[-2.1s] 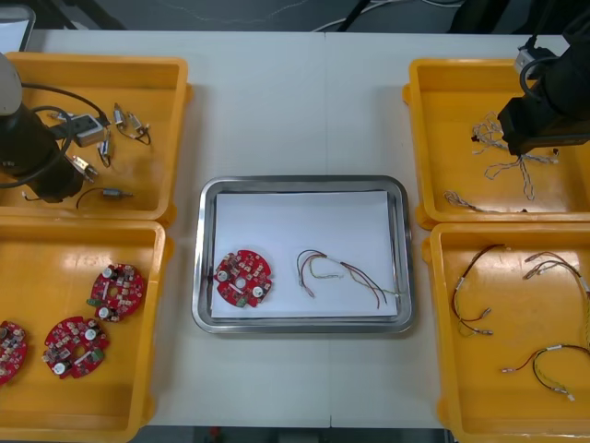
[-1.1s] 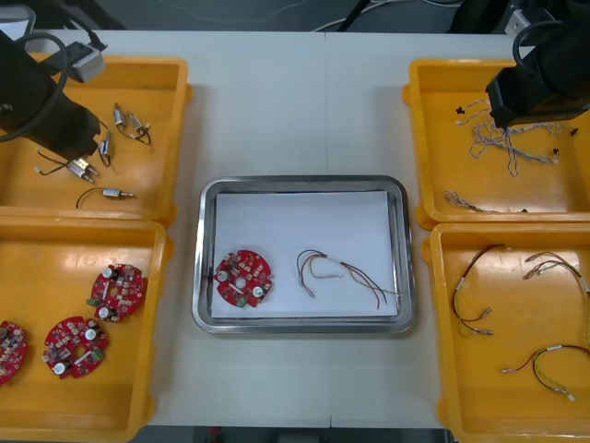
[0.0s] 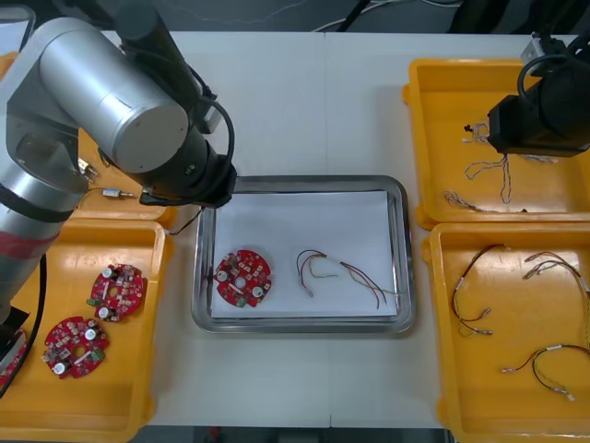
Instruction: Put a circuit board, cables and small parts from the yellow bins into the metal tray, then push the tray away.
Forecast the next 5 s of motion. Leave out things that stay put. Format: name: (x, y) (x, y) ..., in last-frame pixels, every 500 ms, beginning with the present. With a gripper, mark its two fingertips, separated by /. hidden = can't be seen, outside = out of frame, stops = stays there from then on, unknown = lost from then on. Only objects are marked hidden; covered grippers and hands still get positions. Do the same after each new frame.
blue solenoid with black lead: (200, 207) (222, 216) (230, 220) (230, 221) (229, 222) (229, 223) (233, 226) stops
white twisted cable: (503, 154) (503, 153) (503, 152) (499, 157) (493, 162) (487, 168) (487, 169) (468, 178) (445, 193) (410, 218) (376, 222)
robot's left gripper: (213, 198)/(204, 196) (241, 210)/(232, 209) (246, 211)/(238, 209) (243, 215)/(234, 213) (243, 219)/(235, 218) (243, 220)/(235, 219) (254, 220)/(228, 217) (258, 215)/(230, 213) (188, 175)/(157, 178) (128, 155)/(97, 156) (99, 158)/(67, 162)
robot's right gripper: (501, 150)/(502, 150) (501, 148)/(502, 148) (501, 148)/(502, 148) (501, 148)/(502, 148) (486, 168)/(486, 168) (485, 166)/(485, 166) (486, 162)/(487, 162) (465, 172)/(465, 172) (444, 183)/(445, 183) (414, 226)/(415, 226) (382, 219)/(382, 218)

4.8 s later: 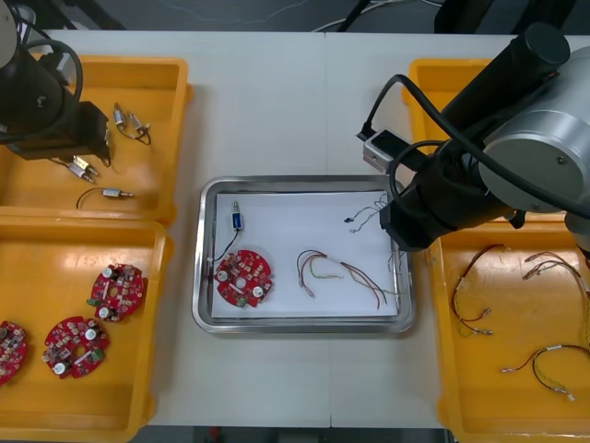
white twisted cable: (387, 226) (360, 217) (352, 218) (345, 228) (340, 232) stops
robot's left gripper: (106, 155)/(75, 158) (94, 162)/(63, 168) (87, 155)/(62, 174) (82, 146)/(62, 168) (91, 167)/(73, 189) (104, 164)/(88, 187) (113, 175)/(97, 198) (113, 182)/(98, 204) (115, 181)/(100, 203) (119, 178)/(105, 200) (115, 191)/(108, 201)
robot's right gripper: (394, 226)/(395, 226) (358, 214)/(358, 213) (346, 214)/(346, 213) (340, 222)/(340, 222) (337, 232)/(343, 207) (366, 219)/(375, 195) (385, 191)/(407, 174) (408, 165)/(437, 157) (471, 172)/(502, 168) (516, 170)/(549, 170) (538, 173)/(571, 175)

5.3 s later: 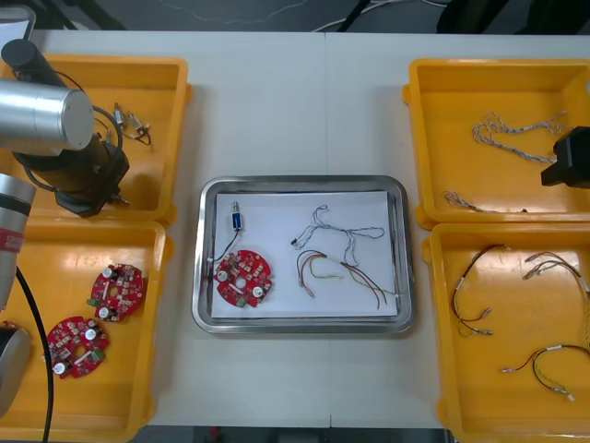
silver solenoid with black lead: (105, 194) (102, 179) (99, 164) (103, 154) (116, 151) (129, 148) (160, 164) hidden hidden hidden (254, 219)
robot's left gripper: (115, 193)/(111, 199) (114, 195)/(111, 201) (106, 179)/(102, 185) (100, 141)/(95, 147) (114, 126)/(107, 130) (128, 137)/(120, 139) (166, 170)/(159, 169) (214, 194)/(206, 192) (234, 228)/(227, 226) (249, 230)/(242, 228) (264, 222)/(257, 221)
robot's right gripper: (544, 182)/(577, 185) (561, 217)/outside (569, 233)/outside stops

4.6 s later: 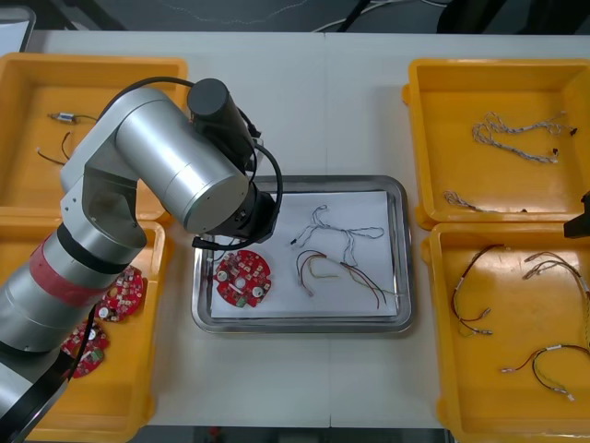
robot's left gripper: (251, 227)/(244, 225) (265, 223)/(258, 222) (265, 223)/(258, 222) (263, 225)/(257, 224) (273, 227)/(246, 222) (266, 232)/(238, 227) (238, 215)/(207, 211) (168, 190)/(135, 189) (96, 176)/(59, 176) (61, 180)/(24, 183) (61, 178)/(25, 180)
robot's right gripper: (566, 234)/outside (566, 234)/outside (566, 234)/outside (566, 234)/outside (566, 234)/outside (566, 234)/outside (566, 234)/outside (565, 237)/outside (537, 249)/(571, 251) (466, 250)/(496, 242) (390, 256)/(416, 239)

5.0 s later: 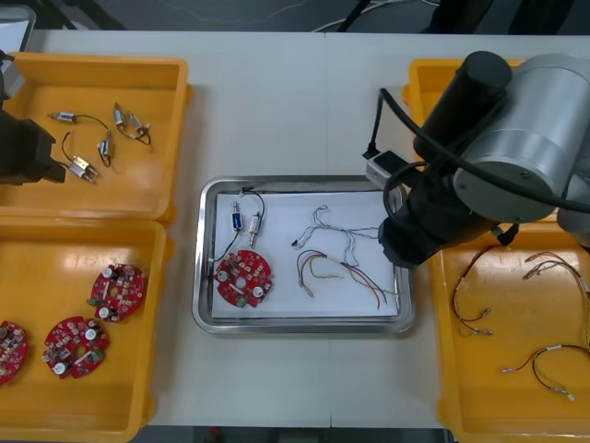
blue solenoid with black lead: (234, 226) (234, 226) (234, 226) (234, 226) (234, 226) (234, 226) (234, 226) (235, 207) (233, 188) (236, 165) (237, 143)
silver solenoid with black lead: (255, 219) (255, 219) (255, 219) (255, 219) (255, 219) (255, 219) (255, 219) (257, 201) (255, 182) (257, 159) (258, 138)
white twisted cable: (338, 233) (338, 233) (338, 233) (338, 233) (338, 233) (338, 233) (338, 233) (337, 218) (335, 198) (336, 173) (336, 151)
metal tray: (302, 254) (302, 254) (302, 254) (302, 254) (302, 254) (302, 254) (302, 254) (300, 237) (299, 216) (302, 189) (303, 165)
round red circuit board: (243, 278) (243, 278) (243, 278) (243, 278) (243, 278) (243, 278) (243, 278) (241, 258) (240, 238) (243, 212) (246, 188)
red, black and yellow cable: (342, 274) (342, 274) hidden hidden (342, 274) (342, 274) (342, 274) (339, 260) (337, 238) (339, 211) (339, 187)
robot's right gripper: (390, 256)/(416, 239) (332, 278)/(352, 253) (310, 307)/(323, 277) (306, 332)/(314, 300) (313, 340)/(317, 308) (309, 340)/(312, 309) (310, 336)/(312, 314) (305, 319)/(306, 309) (301, 288)/(302, 280) (306, 260)/(306, 252) (308, 231)/(308, 224)

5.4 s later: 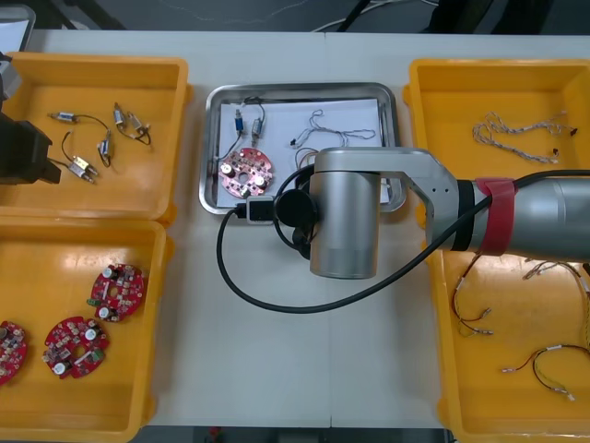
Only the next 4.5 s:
blue solenoid with black lead: (236, 129) (235, 112) (235, 96) (237, 86) (240, 76) stops
silver solenoid with black lead: (257, 123) (256, 105) (255, 89) (257, 79) (259, 70) stops
white twisted cable: (334, 134) (331, 116) (329, 101) (330, 91) (332, 81) (333, 80) (333, 80) (333, 80) (333, 80) hidden
metal tray: (302, 148) (300, 129) (298, 112) (299, 103) (301, 93) stops
round red circuit board: (246, 173) (244, 154) (243, 137) (246, 127) (249, 116) stops
red, black and yellow cable: (338, 170) (335, 151) (333, 134) (334, 124) (336, 113) stops
robot's right gripper: (309, 215)/(309, 208) (309, 195)/(309, 188) (303, 174)/(303, 167) (303, 162)/(304, 155) (306, 152)/(306, 146) (308, 161)/(309, 134) (316, 165)/(317, 138) (313, 182)/(313, 154) (312, 189)/(314, 159) (331, 180)/(347, 153)

